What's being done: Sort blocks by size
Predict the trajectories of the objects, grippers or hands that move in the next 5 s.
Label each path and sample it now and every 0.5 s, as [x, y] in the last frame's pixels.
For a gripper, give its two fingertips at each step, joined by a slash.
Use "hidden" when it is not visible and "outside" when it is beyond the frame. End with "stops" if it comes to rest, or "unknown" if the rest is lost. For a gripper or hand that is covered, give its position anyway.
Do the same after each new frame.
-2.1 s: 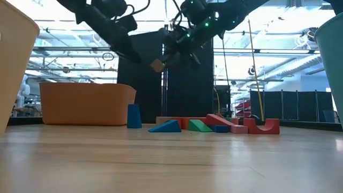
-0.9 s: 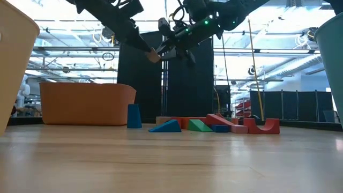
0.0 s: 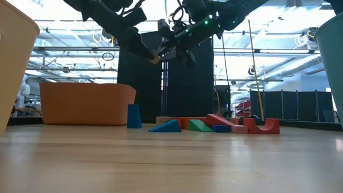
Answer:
small natural wood cube: [154, 57] [148, 56] [127, 72] [115, 81] hidden hidden hidden hidden hidden hidden hidden
robot's left gripper: [152, 58]/[152, 58] [145, 56]/[146, 57] [122, 70]/[122, 70] [111, 84]/[112, 84] [106, 86]/[107, 86] [106, 85]/[108, 86] stops
robot's right gripper: [154, 55]/[157, 59] [154, 55]/[158, 60] [174, 83]/[180, 85] [187, 91]/[193, 92] [195, 114]/[201, 114] [201, 115]/[208, 115] [200, 119]/[207, 119] [202, 121]/[210, 121] [201, 110]/[209, 109] [202, 118]/[210, 117] [200, 125]/[208, 125]

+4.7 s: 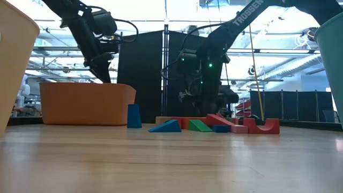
small red block: hidden hidden hidden [192, 113] [185, 105] hidden [145, 65] [143, 64] [143, 63] stops
robot's left gripper: [107, 85]/[110, 85] [108, 85]/[110, 85] [108, 85]/[110, 85] [114, 81]/[116, 81] [125, 75]/[127, 74] [136, 65]/[136, 62] [140, 71]/[140, 62] [143, 77]/[144, 68] [144, 74]/[144, 69] [140, 69]/[141, 64] [139, 69]/[140, 65]
robot's right gripper: [201, 120]/[209, 120] [199, 125]/[207, 124] [200, 124]/[204, 124] [201, 120]/[202, 120] [187, 90]/[189, 89] [164, 72]/[165, 72] [156, 65]/[157, 64] [152, 61]/[153, 60] [153, 61]/[154, 61] [154, 62]/[156, 60] [153, 63]/[159, 59]

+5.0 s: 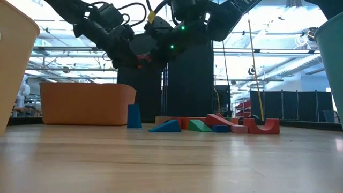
robot's left gripper: [139, 69]/[140, 65] [132, 66]/[133, 62] [121, 70]/[123, 67] [121, 69]/[123, 66] [121, 69]/[123, 66] [122, 69]/[123, 66] [122, 69]/[123, 66] [120, 70]/[122, 68] [119, 73]/[120, 71] [115, 83]/[116, 80] [115, 82]/[116, 80]
robot's right gripper: [153, 63]/[159, 59] [165, 67]/[171, 61] [179, 56]/[185, 52] [206, 79]/[211, 80] [203, 96]/[208, 96] [207, 107]/[211, 105] [201, 102]/[206, 100] [198, 92]/[201, 92] [190, 84]/[195, 84] [163, 95]/[167, 97] [163, 111]/[164, 109]

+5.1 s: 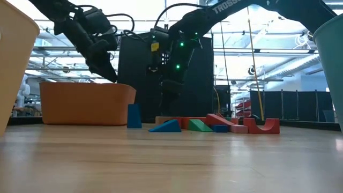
natural wood arch block: [167, 121] [167, 121] [168, 122] [168, 119] [163, 111] [161, 102] [163, 89] [164, 76] [162, 69] [158, 64] [157, 62]
robot's left gripper: [115, 82]/[116, 80] [116, 82]/[117, 80] [117, 81]/[118, 78] [119, 79]/[120, 77] [121, 78]/[121, 76] [124, 76]/[123, 74] [124, 75]/[124, 75] [136, 62]/[134, 62] [144, 47]/[138, 51] [150, 52]/[142, 58] [156, 55]/[145, 64]
robot's right gripper: [162, 111]/[163, 109] [159, 119]/[157, 115] [166, 126]/[163, 122] [166, 124]/[165, 122] [157, 111]/[158, 111] [154, 104]/[155, 106] [152, 80]/[153, 83] [157, 68]/[157, 72] [155, 53]/[152, 59] [150, 54]/[148, 60] [150, 54]/[148, 60]

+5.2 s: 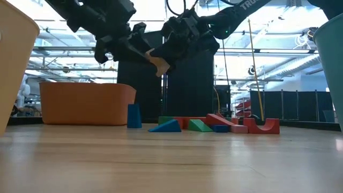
natural wood arch block: [158, 62] [155, 62] [152, 62] [133, 72] hidden hidden hidden hidden hidden hidden hidden
teal plastic bin: [331, 67] [331, 67] [331, 67] [331, 67] [331, 67] [330, 69] [329, 70] [319, 77] [316, 78] [316, 78] [320, 77]
robot's left gripper: [157, 54]/[149, 61] [156, 56]/[150, 60] [151, 58]/[148, 63] [128, 67]/[128, 70] [111, 82]/[113, 84] [104, 95]/[107, 96] [104, 94]/[108, 97] [104, 94]/[108, 96] [105, 94]/[109, 96] stops
robot's right gripper: [150, 54]/[148, 60] [151, 54]/[148, 61] [152, 66]/[152, 74] [165, 88]/[169, 93] [179, 93]/[185, 96] [201, 87]/[207, 87] [208, 106]/[214, 106] [207, 110]/[211, 109] [208, 105]/[213, 105] [175, 87]/[180, 88] [173, 113]/[179, 113]

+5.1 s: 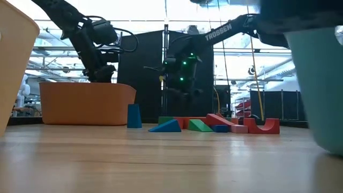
teal plastic bin: [320, 77] [333, 70] [334, 68] [334, 66] stops
green rectangular block: [167, 121] [167, 121] [167, 121] [167, 121] [167, 121] [167, 121] [167, 121] [167, 121] [166, 121] [162, 121] [160, 121]
robot's right gripper: [178, 114]/[184, 114] [193, 117]/[199, 115] [197, 117]/[203, 115] [196, 119]/[202, 118] [195, 110]/[200, 109] [202, 109]/[203, 109] [196, 111]/[196, 111] [202, 114]/[202, 114] [200, 115]/[200, 115] [192, 120]/[192, 120] [178, 108]/[178, 108]

